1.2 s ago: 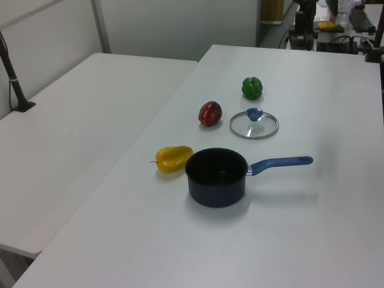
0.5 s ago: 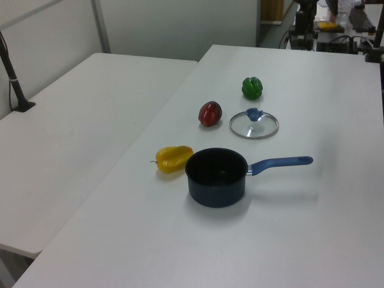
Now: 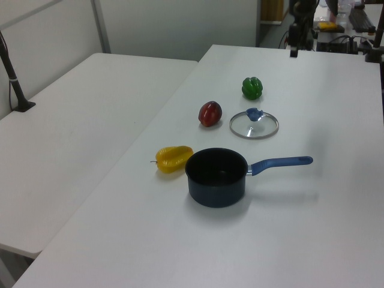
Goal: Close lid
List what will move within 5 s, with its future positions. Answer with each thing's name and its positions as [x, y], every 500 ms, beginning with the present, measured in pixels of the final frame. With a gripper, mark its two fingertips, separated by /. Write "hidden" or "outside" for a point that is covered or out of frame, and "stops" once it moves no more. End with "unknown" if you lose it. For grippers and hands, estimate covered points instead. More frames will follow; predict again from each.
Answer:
glass lid with blue knob: [254, 124] [254, 124] [254, 124] [254, 124] [254, 124] [254, 124] [254, 123] [253, 122] [256, 108] [247, 100] [235, 118]
gripper: [302, 45]/[293, 57] [280, 79]/[271, 90] [263, 104]/[250, 115] [260, 109]/[248, 119] [258, 110]/[246, 120] [256, 112]/[246, 120] [258, 113]/[248, 122] [258, 113]/[250, 120] [261, 100]/[252, 108] [254, 83]/[245, 91] [239, 104]/[232, 114]

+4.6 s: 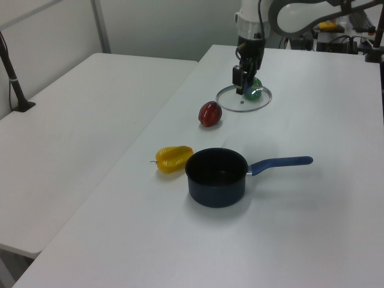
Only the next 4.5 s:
glass lid with blue knob: [244, 98] [232, 125] [221, 147] [213, 163] [213, 165] [214, 166] stops
gripper: [249, 85]/[240, 93] [236, 111]/[229, 122] [223, 140]/[218, 152] [216, 149]/[211, 161] [216, 151]/[211, 164] [216, 151]/[212, 164] [218, 152]/[213, 165] [222, 149]/[215, 167] [219, 123]/[210, 141] [246, 70]/[236, 85]

